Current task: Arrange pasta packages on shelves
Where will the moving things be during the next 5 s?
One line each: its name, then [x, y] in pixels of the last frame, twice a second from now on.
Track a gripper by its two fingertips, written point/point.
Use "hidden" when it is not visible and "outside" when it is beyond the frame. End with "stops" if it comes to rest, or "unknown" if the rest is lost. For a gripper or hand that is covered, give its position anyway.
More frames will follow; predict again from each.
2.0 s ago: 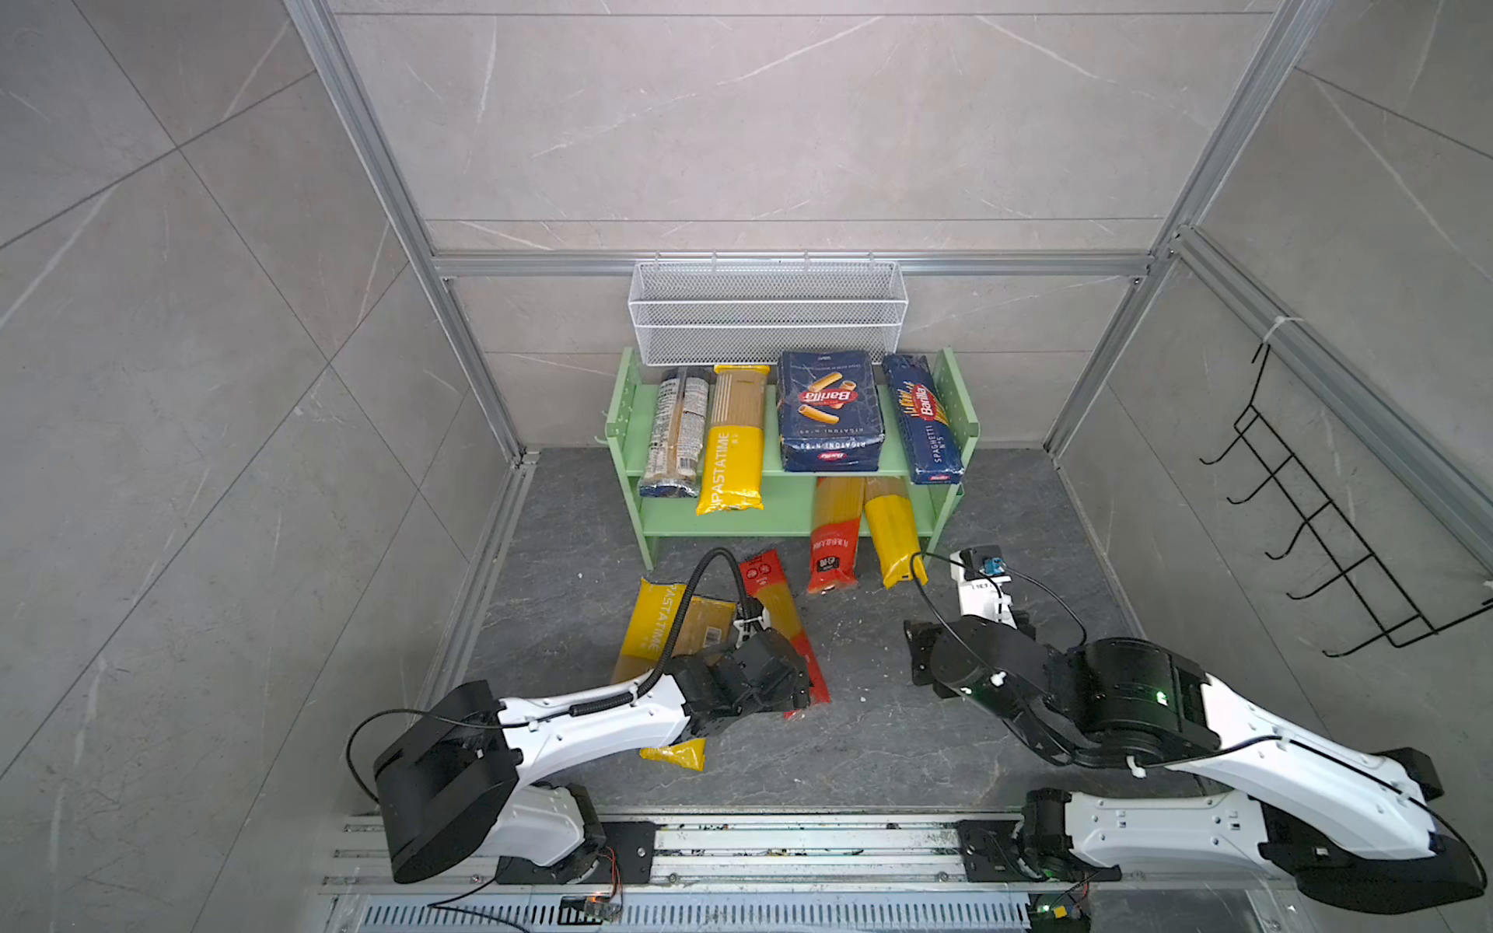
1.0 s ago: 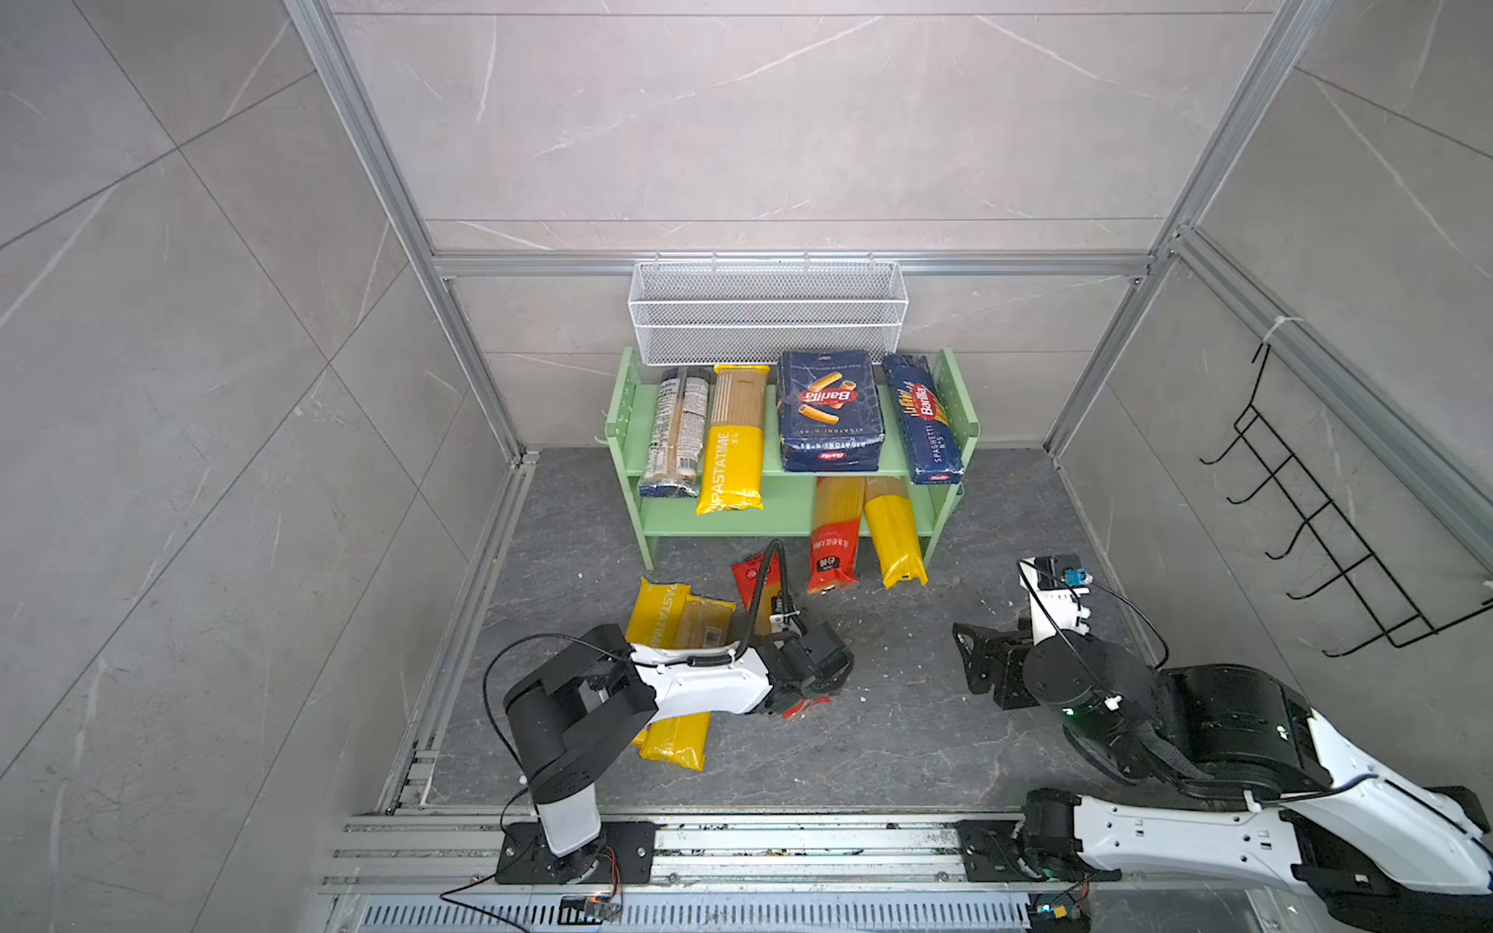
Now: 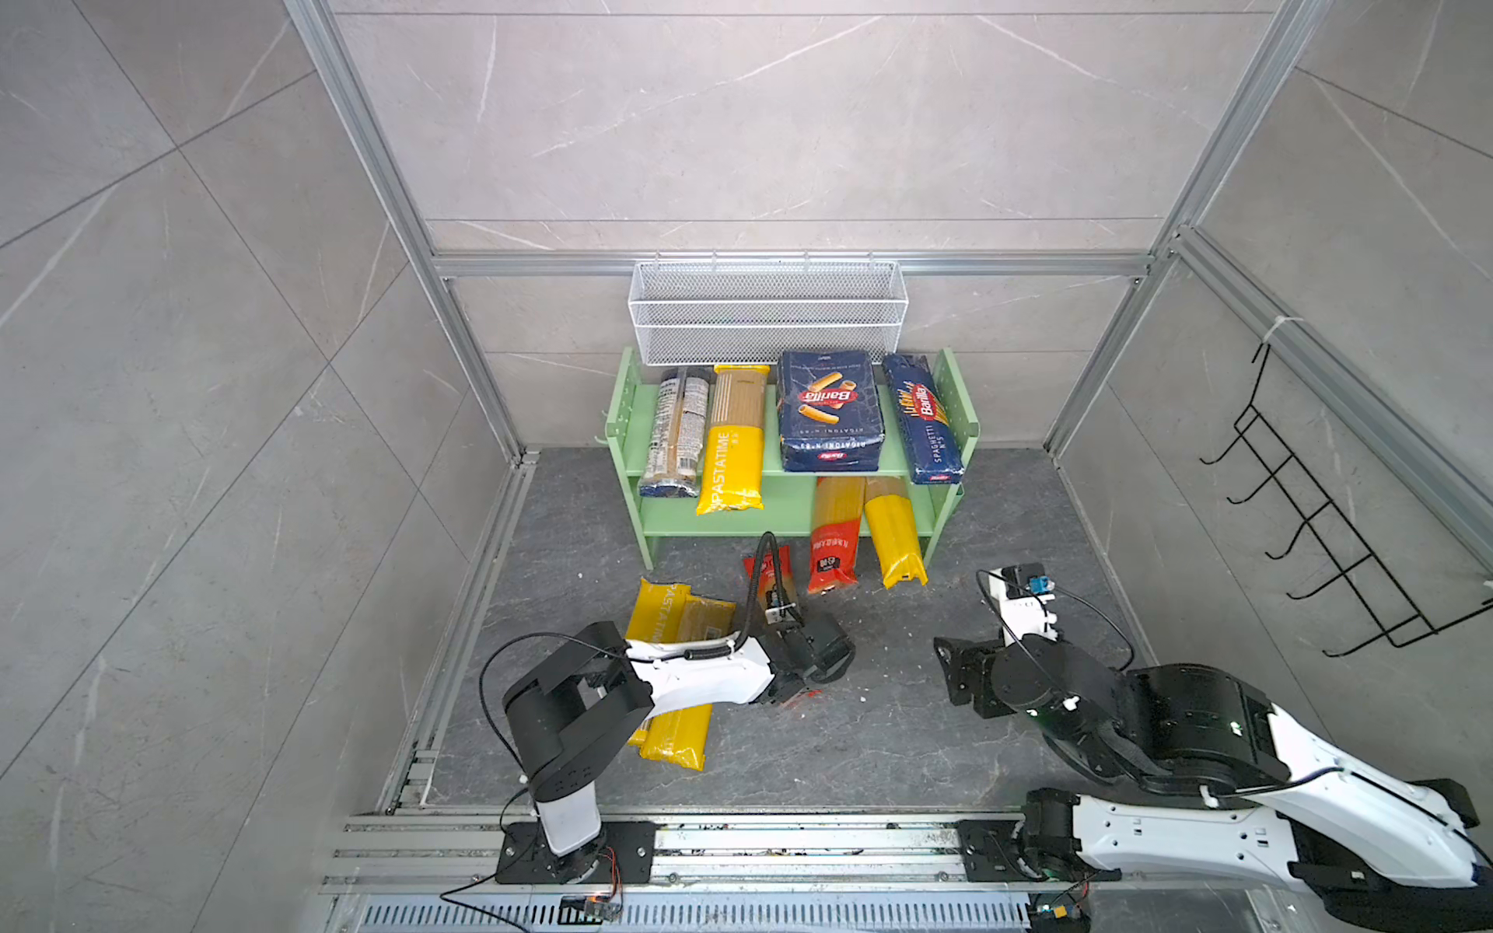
red-ended spaghetti pack: [781, 630] [756, 643] [731, 653] [711, 662] [710, 661] [717, 634] [745, 578] [781, 538] [791, 522] stops
robot's left gripper: [792, 672]/[801, 670] [771, 687]/[780, 685] [733, 709]/[742, 709] [707, 721]/[717, 721] [705, 732]/[715, 733] [708, 702]/[719, 703] [725, 642]/[735, 643] [767, 583]/[776, 584] [785, 547]/[794, 548] [773, 544]/[807, 548] [746, 565]/[782, 565]
robot's right gripper: [934, 643]/[997, 633] [866, 665]/[933, 644] [843, 668]/[909, 646] [840, 663]/[906, 641] [838, 661]/[903, 640] [844, 658]/[909, 638] [863, 654]/[928, 635] [889, 647]/[958, 628] [915, 638]/[988, 622] [913, 635]/[986, 619] [897, 639]/[970, 621]

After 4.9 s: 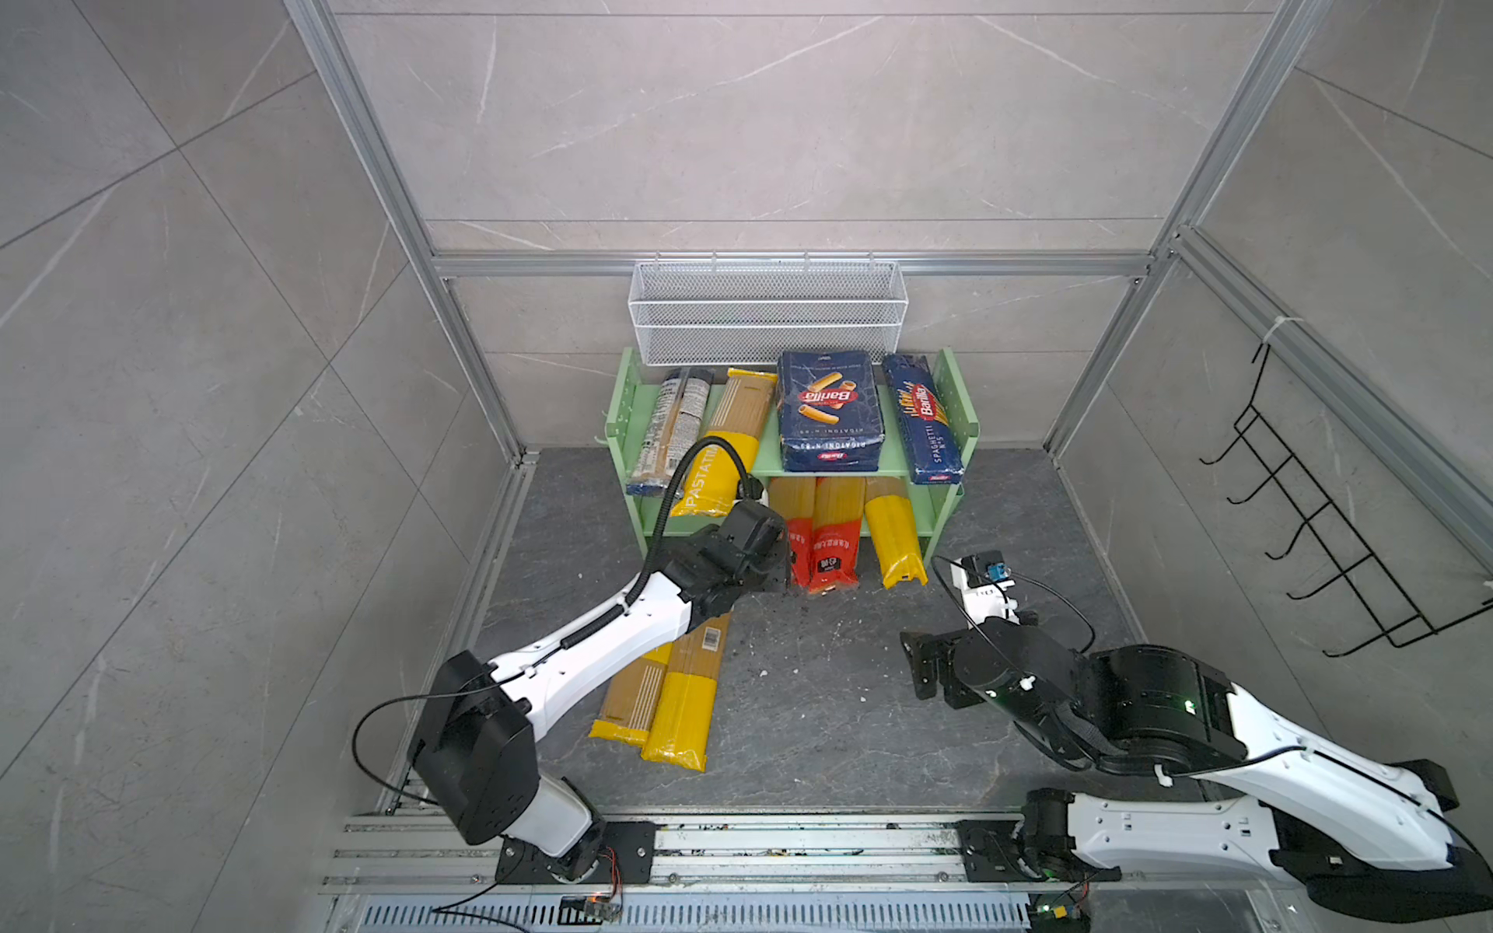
robot's left gripper: [752, 557]/[787, 558] [713, 621]/[750, 621] [679, 689]/[733, 685] [658, 726]/[721, 718] [660, 731]/[722, 727] [659, 732]/[719, 728] [655, 734]/[717, 731] [677, 721]/[736, 716] [675, 721]/[736, 716] [676, 717]/[723, 710] [706, 704]/[723, 700]
robot's right gripper: [903, 638]/[976, 620] [860, 643]/[930, 622] [825, 648]/[893, 625] [809, 657]/[873, 633] [807, 675]/[868, 649] [815, 672]/[875, 648] [844, 658]/[906, 637] [854, 660]/[916, 639] stops

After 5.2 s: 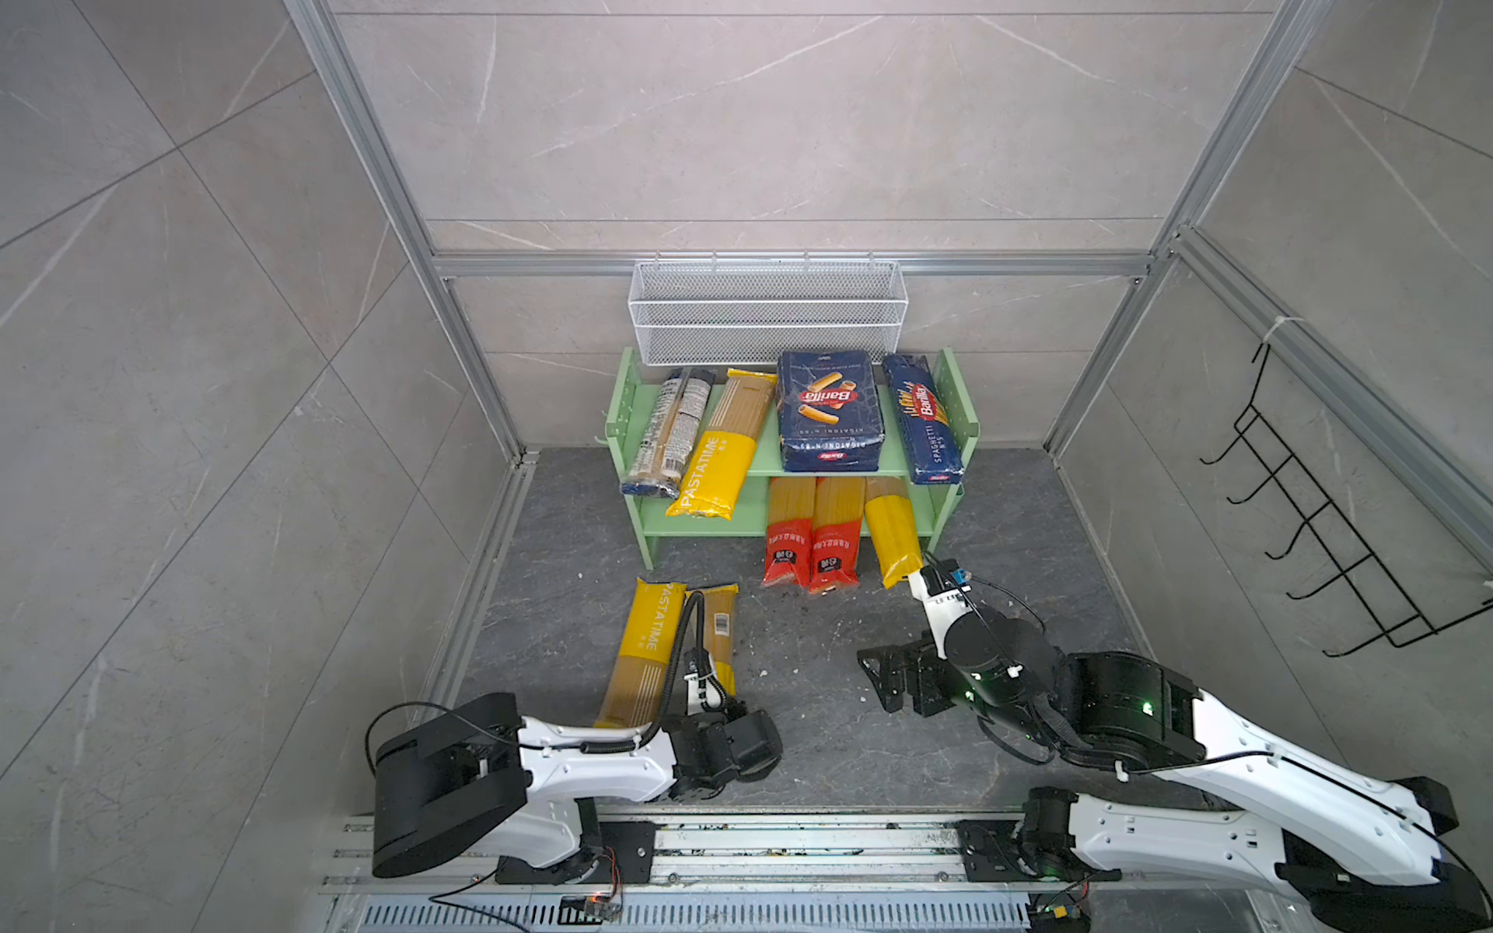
yellow spaghetti pack with barcode: [716, 665] [698, 686] [679, 707] [676, 700] [677, 688] [688, 662] [701, 639] [715, 613] [712, 587] [728, 559] [741, 534]
robot's left gripper: [709, 715]/[726, 711] [684, 738]/[702, 735] [667, 740]/[686, 738] [662, 732]/[681, 730] [665, 719]/[684, 719] [671, 702]/[691, 703] [683, 683]/[703, 685] [697, 656]/[717, 658] [698, 626]/[717, 628] [719, 584]/[737, 586] [727, 551]/[744, 552]
robot's right gripper: [859, 657]/[921, 636] [864, 656]/[925, 636] [867, 656]/[928, 636] [870, 654]/[931, 633] [865, 649]/[927, 628] [869, 646]/[931, 626] [881, 643]/[944, 623] [890, 641]/[954, 622] [909, 637]/[974, 618] [923, 618]/[993, 600] [934, 596]/[1010, 581]

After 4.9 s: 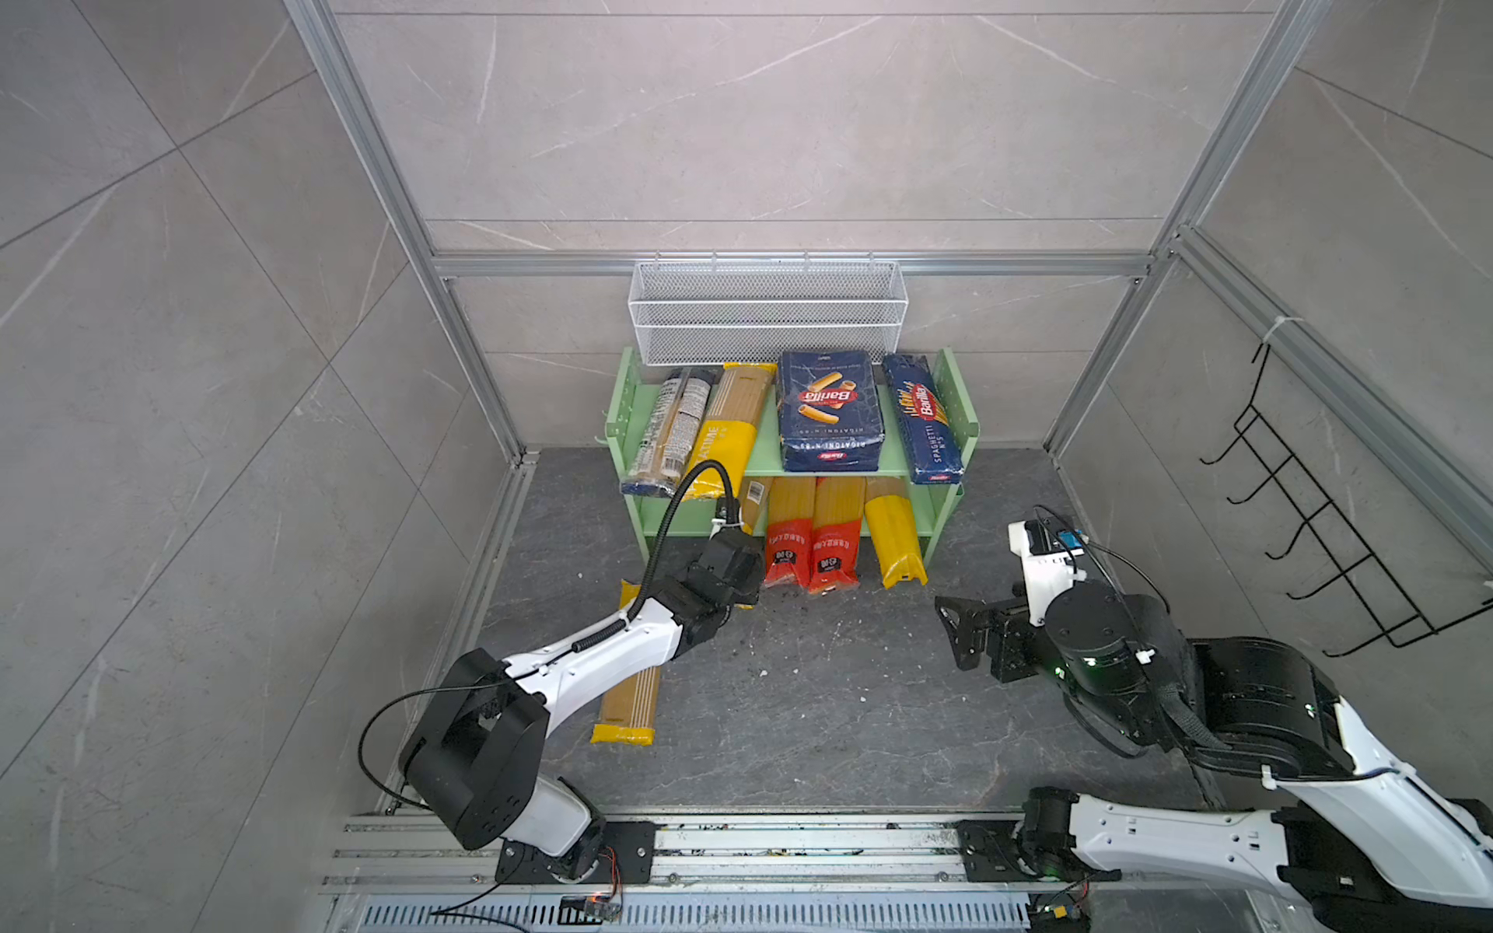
yellow spaghetti pack with barcode: [739, 539] [746, 519] stops
robot's left gripper: [725, 558]/[743, 559] [734, 538]/[751, 539] [739, 530]/[756, 531] [730, 530]/[761, 532] [717, 538]/[756, 538] [709, 547]/[752, 547] [684, 610]/[734, 607] [619, 685]/[681, 662] [600, 722]/[660, 692] [598, 726]/[655, 695] [617, 714]/[673, 686]
robot's right gripper: [935, 602]/[1010, 586] [927, 591]/[1004, 575] [933, 585]/[1012, 571] [932, 586]/[1010, 571] [925, 588]/[1001, 572] [920, 587]/[994, 571] [903, 595]/[974, 577] [890, 602]/[957, 580] [893, 602]/[958, 576] [908, 600]/[973, 574] [905, 599]/[969, 574]

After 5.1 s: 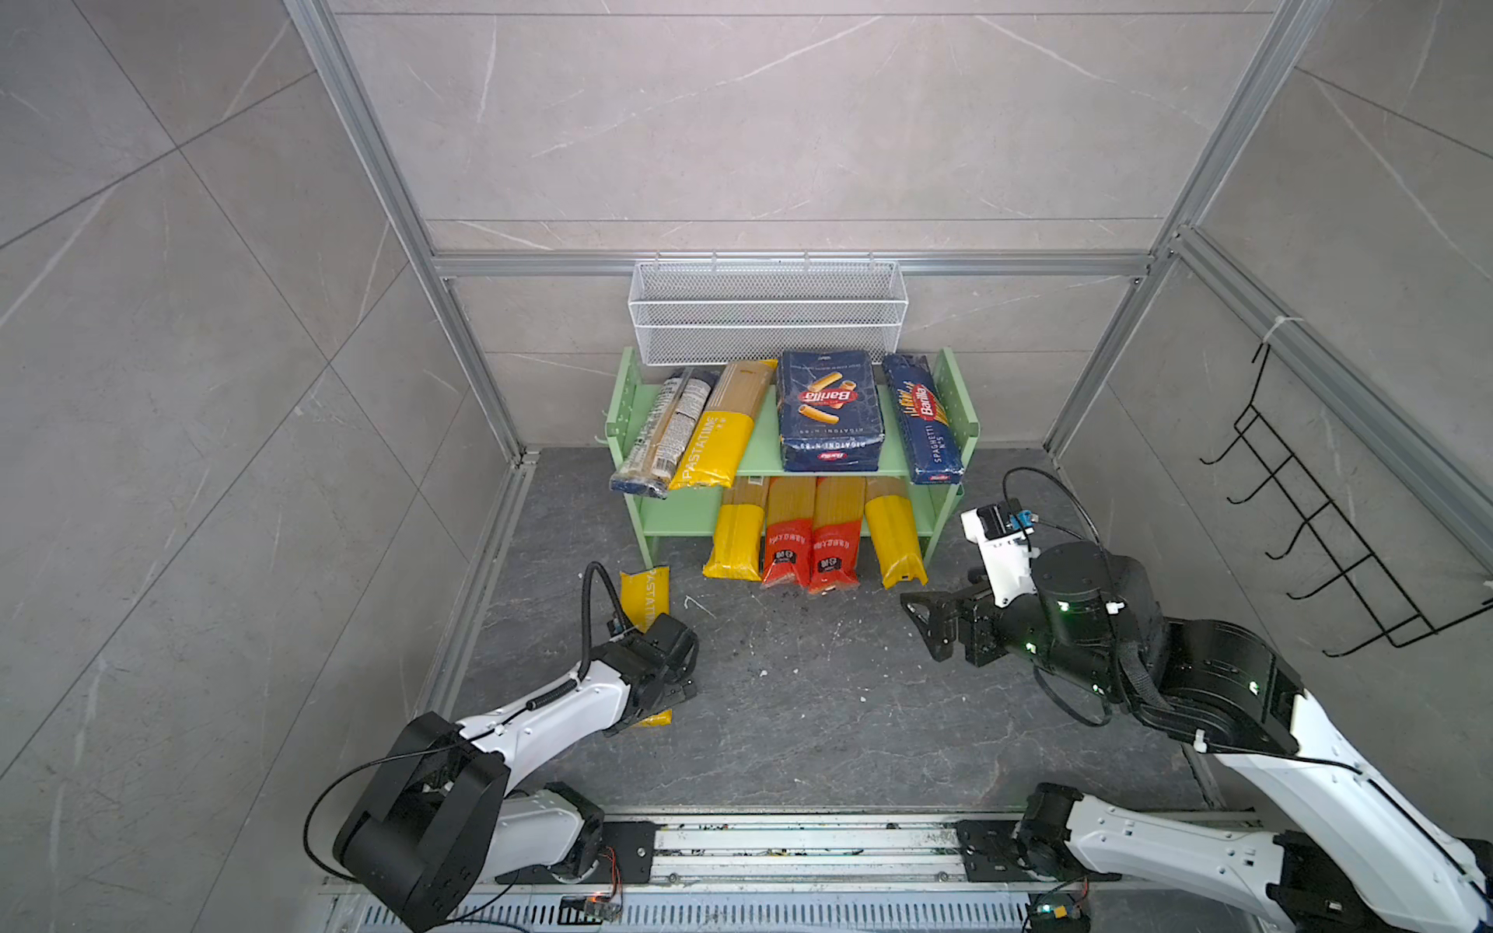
yellow spaghetti pack: [644, 646] [648, 644] [649, 643] [651, 642] [651, 641] [651, 641] [653, 641] [655, 639] [656, 634] [674, 669] [656, 696]
robot's left gripper: [622, 712]/[678, 686] [622, 711]/[681, 686] [626, 708]/[685, 688] [632, 700]/[689, 680] [631, 698]/[688, 677] [622, 698]/[681, 677] [622, 695]/[679, 676] [637, 682]/[692, 661] [661, 671]/[674, 667] [681, 699]/[696, 695] [645, 732]/[662, 728]
robot's right gripper: [902, 599]/[967, 573] [895, 599]/[959, 574] [890, 637]/[948, 610] [886, 652]/[941, 627] [876, 644]/[933, 620] [864, 636]/[922, 613] [862, 633]/[920, 610] [864, 632]/[923, 609] [865, 632]/[924, 610] [869, 645]/[926, 623] [886, 647]/[940, 623]

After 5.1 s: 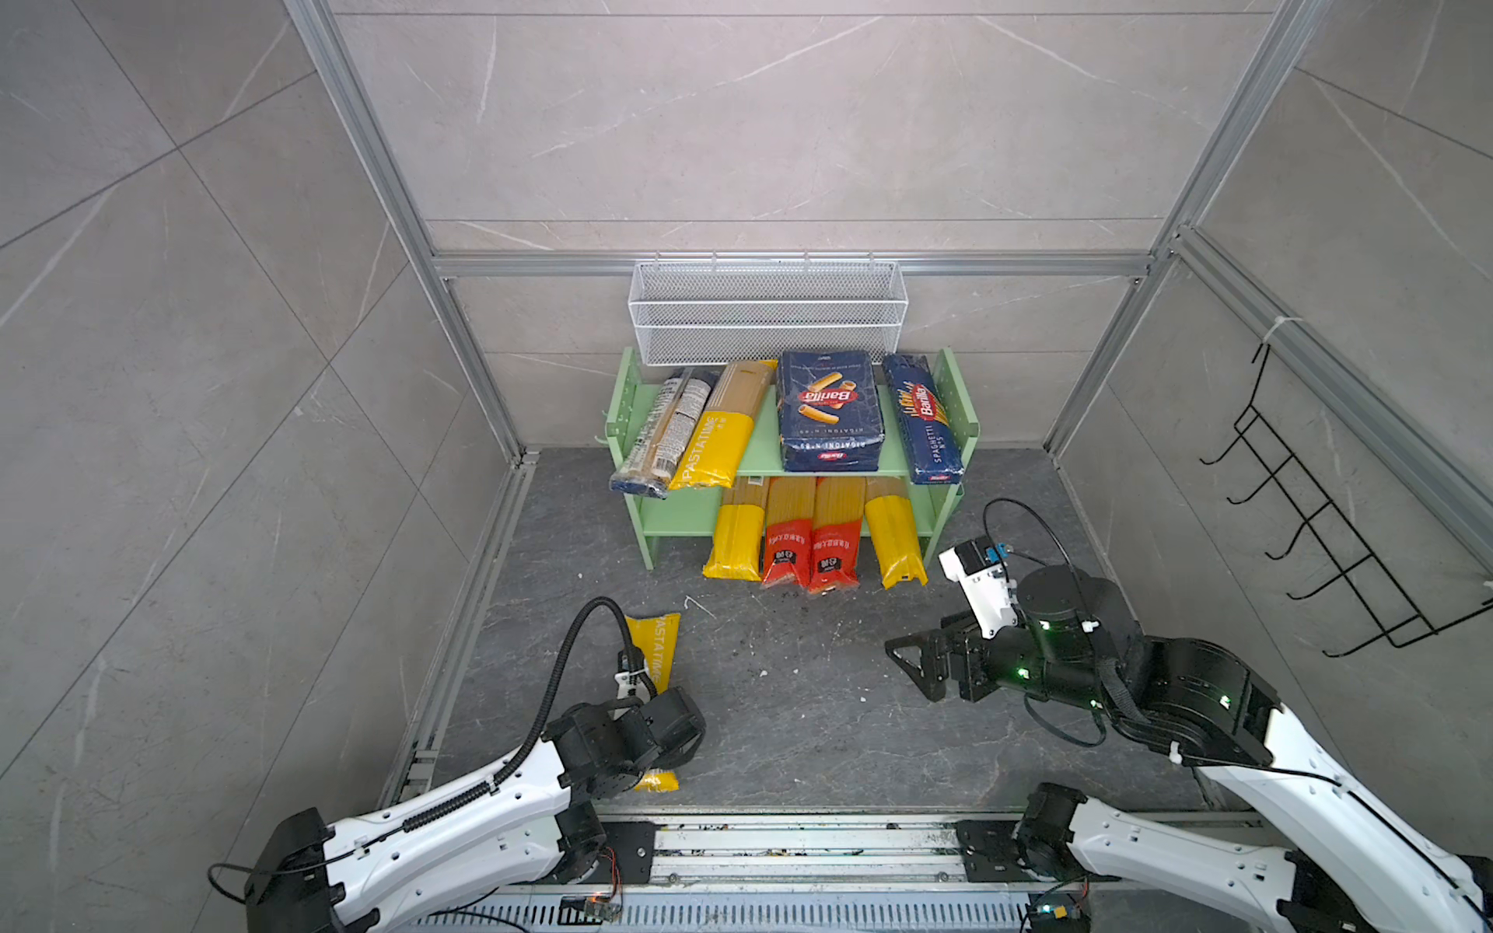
yellow spaghetti pack: [651, 700] [662, 674] [670, 643] [670, 609] [677, 578] [686, 549] [696, 530] [699, 520] stops
robot's left gripper: [644, 731]/[661, 728] [655, 702]/[673, 701] [660, 675]/[677, 674] [662, 638]/[679, 638] [665, 611]/[682, 610] [677, 566]/[693, 565] [684, 546]/[699, 545] [685, 538]/[700, 537] stops
robot's right gripper: [887, 648]/[940, 623] [899, 649]/[951, 624] [902, 648]/[955, 623] [911, 634]/[966, 608] [915, 620]/[974, 595] [914, 588]/[979, 565] [892, 599]/[957, 576] [818, 607]/[876, 584] [781, 602]/[837, 578] stops

